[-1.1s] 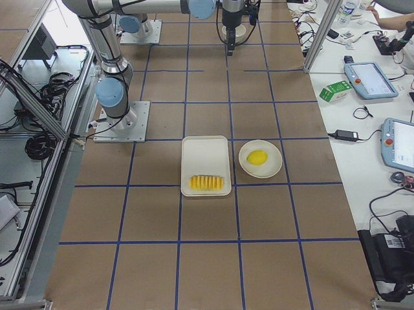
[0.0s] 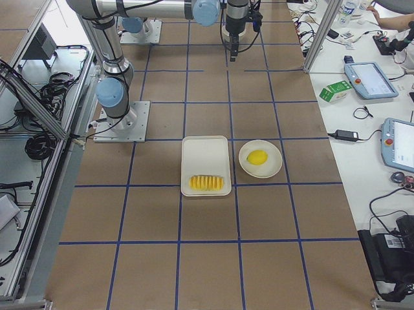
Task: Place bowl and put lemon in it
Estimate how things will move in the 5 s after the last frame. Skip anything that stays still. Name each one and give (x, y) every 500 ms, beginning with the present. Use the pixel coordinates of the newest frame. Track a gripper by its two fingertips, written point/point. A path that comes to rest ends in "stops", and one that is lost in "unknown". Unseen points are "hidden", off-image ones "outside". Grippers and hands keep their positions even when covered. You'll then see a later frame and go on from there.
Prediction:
yellow lemon: (257, 158) (257, 158) (257, 158) (257, 158) (257, 158) (256, 152) (254, 135) (252, 116) (250, 97) (249, 78) (244, 68)
white bowl: (234, 33) hidden hidden (233, 33) (233, 32) (233, 32) (234, 32) (234, 37) (231, 49) (229, 62) (229, 64)
right gripper: (233, 62)/(233, 57) (246, 105)/(246, 99) (255, 136)/(255, 129) (262, 160)/(260, 152) (260, 163)/(259, 154) (258, 160)/(257, 150) (255, 142)/(254, 132) (252, 123)/(252, 114) (250, 103)/(250, 95) (249, 83)/(249, 76) (244, 73)/(244, 66)
left gripper: (232, 29)/(232, 25) (232, 29)/(232, 25) (232, 29)/(232, 26) (232, 29)/(232, 26) (231, 28)/(231, 25) (231, 28)/(231, 25) (233, 28)/(233, 26) (233, 33)/(233, 30) (230, 45)/(230, 42) (227, 56)/(227, 54) (227, 52)/(227, 49)

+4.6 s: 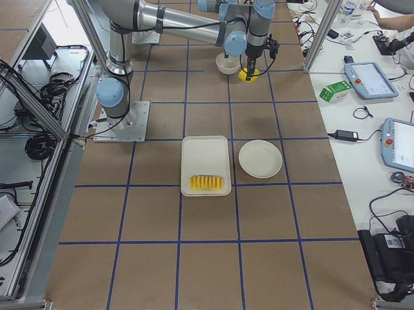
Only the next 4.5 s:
yellow lemon: (248, 75) (243, 67) (239, 58) (235, 56) (233, 60) (231, 64) stops
right gripper: (248, 81)/(248, 73) (243, 72)/(243, 65) (238, 64)/(238, 57) (234, 61)/(234, 55) (232, 63)/(232, 58) (230, 66)/(230, 61) (229, 64)/(229, 59) (228, 62)/(228, 56) (226, 59)/(226, 54) (222, 57)/(222, 51)
left gripper: (226, 58)/(226, 56) (227, 51)/(227, 48) (227, 45)/(227, 41) (227, 39)/(227, 35) (228, 35)/(228, 31) (228, 31)/(228, 27) stops

